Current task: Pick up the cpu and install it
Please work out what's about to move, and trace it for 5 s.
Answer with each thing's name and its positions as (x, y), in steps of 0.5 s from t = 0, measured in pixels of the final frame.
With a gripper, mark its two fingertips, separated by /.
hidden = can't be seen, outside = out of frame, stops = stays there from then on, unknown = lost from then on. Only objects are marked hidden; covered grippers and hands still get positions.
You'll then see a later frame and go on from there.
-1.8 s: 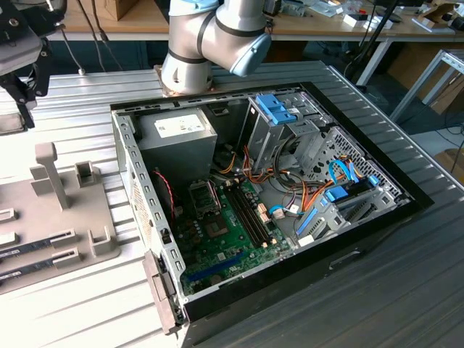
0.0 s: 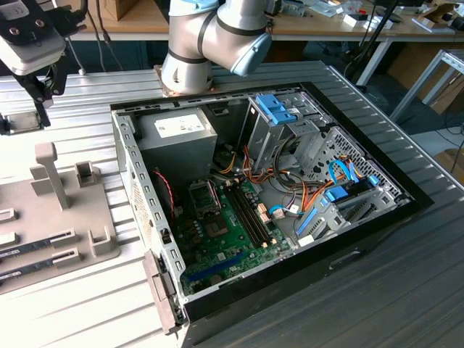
silver square CPU chip: (24, 123) (29, 122) (34, 121) (41, 121) (47, 120) (53, 119) (61, 119) (69, 118) (76, 117) (82, 117) (84, 117)
gripper: (42, 120)/(5, 127) (46, 120)/(10, 126) (52, 119)/(16, 126) (57, 119)/(22, 125) (63, 118)/(28, 125) (68, 118)/(34, 124) (74, 117)/(40, 124) (90, 116)/(58, 122) (94, 116)/(62, 122) (96, 115)/(65, 121) (98, 115)/(67, 121)

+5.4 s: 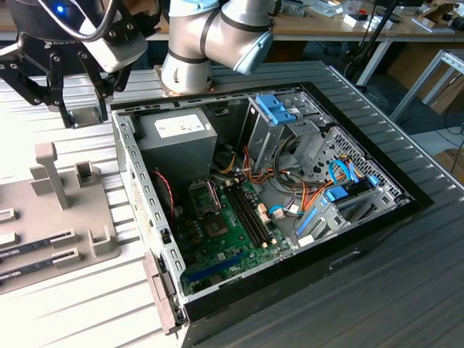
silver square CPU chip: (86, 117) (88, 116) (90, 116) (92, 116) (94, 116) (96, 115) (98, 115) (100, 115) (102, 115) (105, 115) (108, 114)
gripper: (100, 115)/(69, 121) (101, 115)/(70, 121) (103, 115)/(73, 121) (106, 115)/(75, 120) (107, 114)/(77, 120) (109, 114)/(79, 120) (111, 114)/(81, 120) (114, 114)/(84, 120) (116, 114)/(86, 119) (119, 114)/(89, 119) (122, 113)/(93, 119)

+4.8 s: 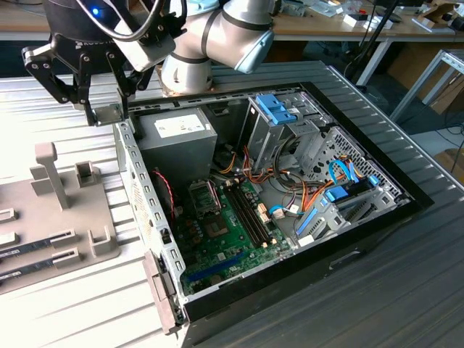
silver square CPU chip: (107, 115) (110, 114) (112, 114) (115, 113) (117, 113) (119, 113) (122, 113) (124, 113) (126, 113) (129, 112) (131, 112)
gripper: (121, 113)/(92, 119) (123, 113)/(94, 119) (125, 113)/(96, 119) (128, 113)/(99, 118) (130, 113)/(101, 118) (132, 113)/(104, 118) (134, 112)/(106, 118) (136, 112)/(108, 118) (138, 112)/(110, 118) (142, 112)/(114, 117) (144, 112)/(116, 117)

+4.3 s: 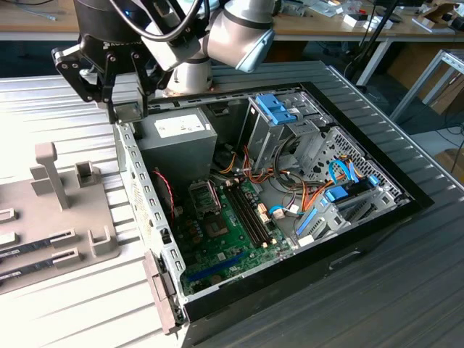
silver square CPU chip: (128, 112) (130, 112) (133, 112) (136, 112) (138, 112) (141, 112) (143, 111) (145, 111) (147, 111) (149, 111) (151, 111)
gripper: (140, 112)/(112, 117) (143, 112)/(115, 117) (145, 112)/(118, 117) (148, 111)/(120, 117) (150, 111)/(123, 117) (152, 111)/(125, 116) (153, 111)/(127, 116) (156, 111)/(129, 116) (158, 111)/(132, 116) (160, 111)/(134, 116) (162, 110)/(136, 115)

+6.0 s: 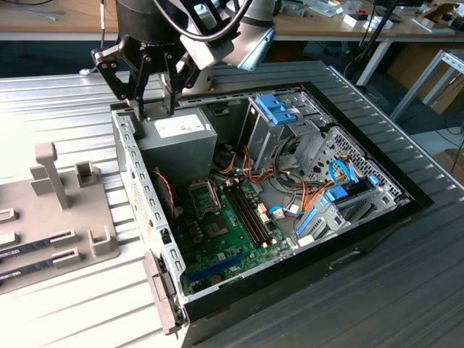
silver square CPU chip: (155, 110) (158, 110) (160, 110) (163, 109) (167, 109) (169, 109) (172, 109) (175, 109) (177, 110) (179, 111) (181, 112)
gripper: (167, 110)/(141, 115) (169, 110)/(143, 115) (171, 110)/(146, 115) (174, 110)/(149, 114) (177, 109)/(152, 114) (179, 109)/(155, 114) (182, 109)/(158, 114) (185, 109)/(161, 114) (188, 110)/(164, 115) (191, 111)/(167, 115) (192, 111)/(169, 116)

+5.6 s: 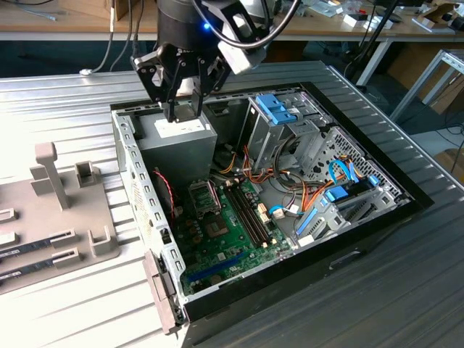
silver square CPU chip: (184, 112) (187, 113) (189, 114) (192, 114) (194, 115) (199, 115) (204, 116) (206, 118) (208, 118) stops
gripper: (193, 112)/(170, 117) (195, 113)/(171, 118) (196, 113)/(173, 118) (200, 114)/(177, 119) (203, 114)/(181, 119) (208, 114)/(186, 119) (212, 116)/(190, 120) (215, 117)/(194, 122) (217, 118)/(195, 123) stops

